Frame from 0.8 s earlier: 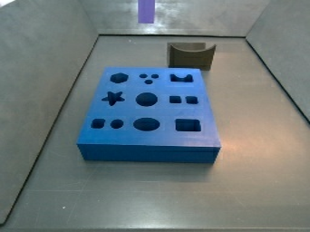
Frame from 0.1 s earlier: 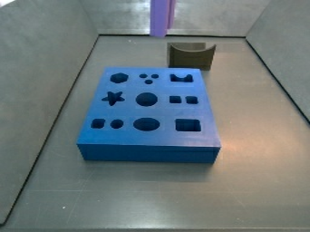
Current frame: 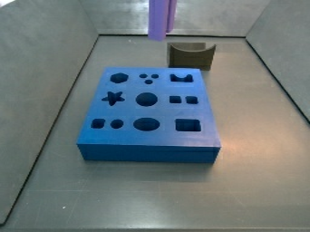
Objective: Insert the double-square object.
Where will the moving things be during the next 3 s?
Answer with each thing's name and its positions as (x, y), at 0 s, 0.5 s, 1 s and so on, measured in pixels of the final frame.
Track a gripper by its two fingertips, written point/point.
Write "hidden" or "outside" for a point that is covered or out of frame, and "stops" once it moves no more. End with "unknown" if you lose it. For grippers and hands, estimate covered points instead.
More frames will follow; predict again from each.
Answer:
purple double-square peg: (162, 8) (162, 20) (170, 41) (177, 59) (185, 77) (188, 79) (184, 87)
gripper: outside (173, 2)/outside (175, 35)/(162, 26) (177, 62)/(171, 51) (186, 76)/(184, 64) (189, 77)/(187, 66) (186, 89)/(184, 78)

